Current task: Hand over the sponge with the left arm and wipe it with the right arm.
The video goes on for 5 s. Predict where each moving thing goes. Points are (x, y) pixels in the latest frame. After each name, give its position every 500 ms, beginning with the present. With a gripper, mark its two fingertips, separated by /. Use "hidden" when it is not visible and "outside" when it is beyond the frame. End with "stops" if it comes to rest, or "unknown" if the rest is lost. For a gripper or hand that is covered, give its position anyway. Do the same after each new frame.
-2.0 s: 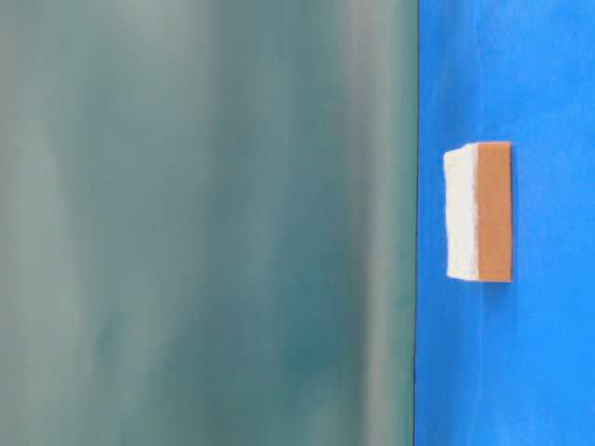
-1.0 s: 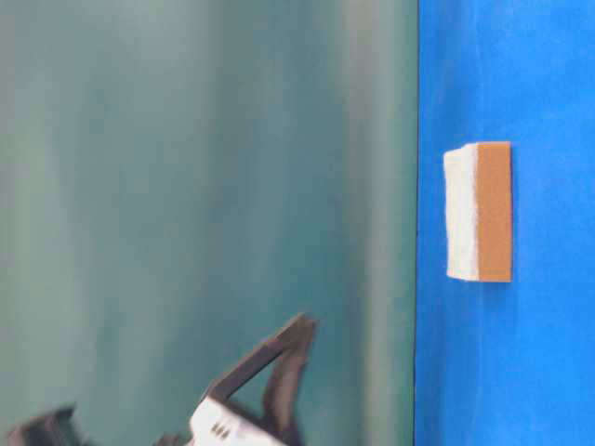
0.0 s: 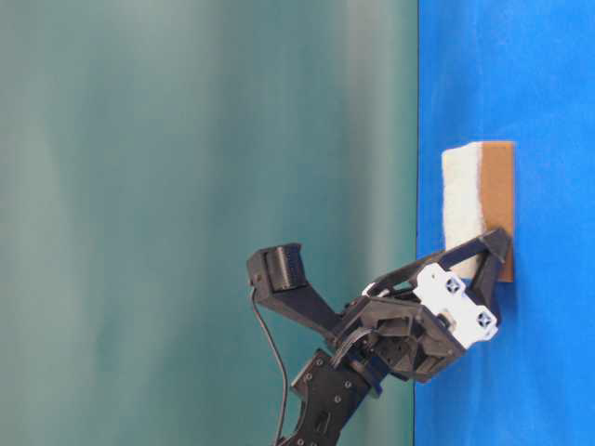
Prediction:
white and brown sponge: (478, 212) (473, 211) (448, 205) (346, 190) (355, 197) (357, 198) (364, 201) (379, 208) (379, 213) (361, 198) (402, 192)
left gripper: (507, 232)/(482, 239) (500, 231)/(479, 237) (464, 234)/(457, 236) (374, 232)/(368, 234) (382, 241)/(376, 242) (384, 241)/(378, 242) (386, 243)/(379, 244) (389, 246)/(382, 246) (387, 244)/(380, 244) (306, 281)/(295, 275) (269, 338)/(255, 330)
right gripper: outside outside outside outside outside (242, 104)/(232, 134) (314, 143)/(291, 164) (393, 181)/(351, 188) (389, 188)/(368, 188) (369, 169)/(357, 168) (408, 162)/(396, 162)

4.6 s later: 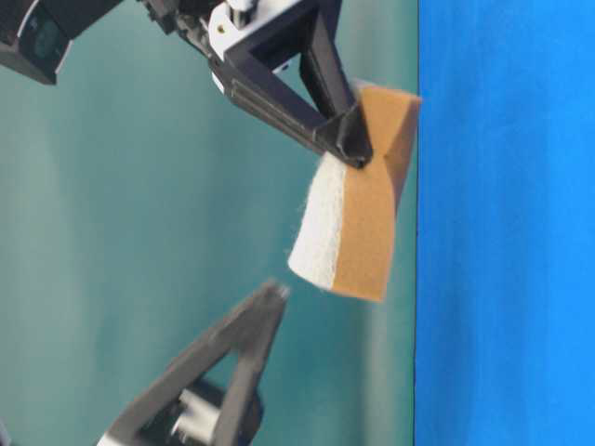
white and brown sponge: (357, 194) (413, 192) (469, 190) (478, 189) (487, 188) (509, 189) (580, 197) (543, 195) (505, 189) (583, 201) (577, 201)
left gripper: (285, 291)/(273, 283) (265, 350)/(251, 342) (244, 410)/(228, 400) stops
right gripper: (365, 164)/(354, 164) (419, 162)/(407, 161) (472, 160)/(459, 159) (482, 163)/(470, 162) (492, 167)/(481, 166) (514, 170)/(505, 168) (581, 172)/(580, 170) (544, 174)/(531, 173) (508, 172)/(498, 170) (587, 178)/(572, 175) (577, 179)/(562, 177)

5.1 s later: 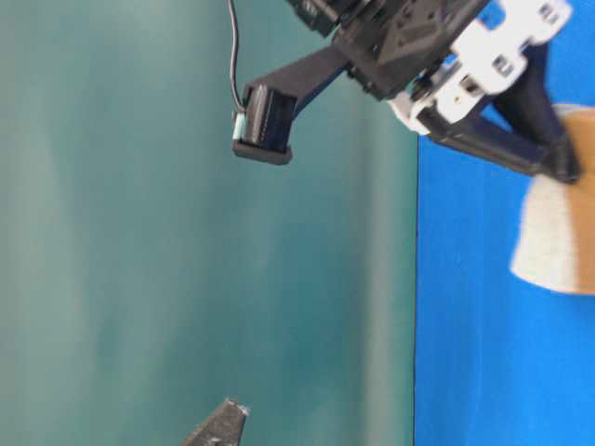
white and brown sponge: (576, 201) (559, 201) (549, 203) stops
left gripper: (247, 410)/(229, 400) (247, 410)/(229, 400) (247, 410)/(229, 399) (247, 410)/(229, 399) (247, 410)/(229, 399) (248, 410)/(229, 399) (238, 422)/(219, 412) (221, 443)/(203, 435) outside outside outside
right gripper: (575, 179)/(560, 177) (567, 180)/(541, 179) (566, 181)/(527, 181) (538, 180)/(490, 180) (410, 162)/(376, 169) (288, 134)/(268, 150) (266, 111)/(249, 131) (252, 89)/(239, 112) outside outside outside

